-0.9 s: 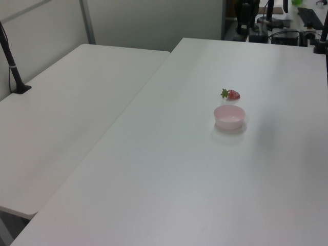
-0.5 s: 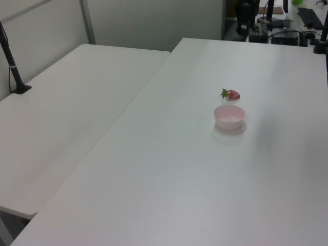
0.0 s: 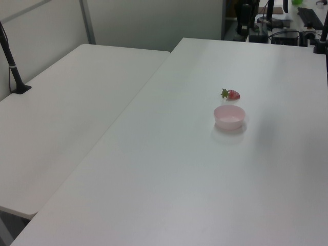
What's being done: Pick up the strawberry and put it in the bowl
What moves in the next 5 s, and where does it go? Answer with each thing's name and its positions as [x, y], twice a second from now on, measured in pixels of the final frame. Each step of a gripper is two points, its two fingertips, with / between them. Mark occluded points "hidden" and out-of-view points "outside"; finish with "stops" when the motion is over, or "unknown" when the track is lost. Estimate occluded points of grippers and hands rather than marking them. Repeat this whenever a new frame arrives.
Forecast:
red strawberry: [232, 95] [232, 95] [232, 95] [232, 95] [232, 95] [230, 95] [232, 92] [230, 104] [228, 119] stops
gripper: [250, 28]/[244, 36] [248, 41]/[251, 52] [236, 65]/[239, 76] [232, 81]/[235, 93] [232, 91]/[233, 101] [230, 96]/[230, 101] [232, 93]/[233, 98] [231, 106]/[230, 111] [230, 100]/[226, 113] [236, 59]/[229, 71] [260, 29]/[251, 39]

